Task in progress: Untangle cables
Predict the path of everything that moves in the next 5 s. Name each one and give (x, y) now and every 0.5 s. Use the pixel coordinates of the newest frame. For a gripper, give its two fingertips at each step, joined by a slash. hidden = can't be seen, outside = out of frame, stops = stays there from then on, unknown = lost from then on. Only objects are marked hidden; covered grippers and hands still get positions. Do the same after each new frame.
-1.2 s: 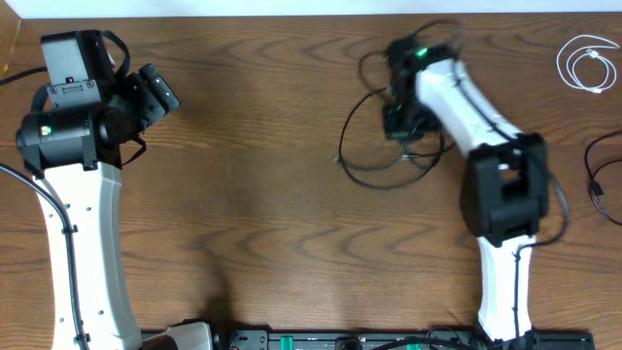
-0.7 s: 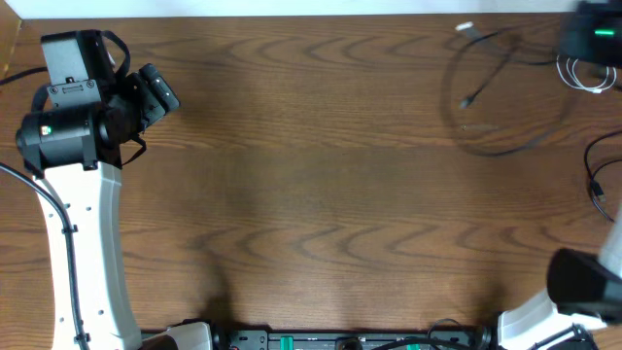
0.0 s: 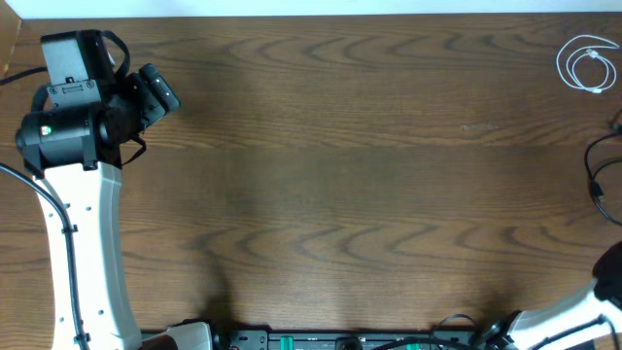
robot's right gripper: outside outside (593, 67)/outside (497, 62)/(557, 56) (480, 68)/(540, 59) (477, 64)/(537, 47) (475, 82)/(540, 56) (466, 140)/(531, 118) (463, 181)/(525, 167) (457, 194)/(516, 181) (453, 201)/(508, 188)

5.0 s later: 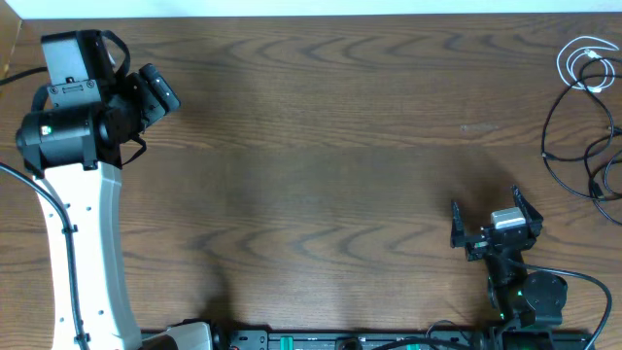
robot's left gripper: (115, 119)/(163, 89) (115, 119)/(163, 89) (114, 119)/(162, 89) (115, 125)/(162, 95) (128, 165)/(173, 139) (144, 195)/(186, 175) (149, 205)/(191, 187) (153, 209)/(195, 192) stops

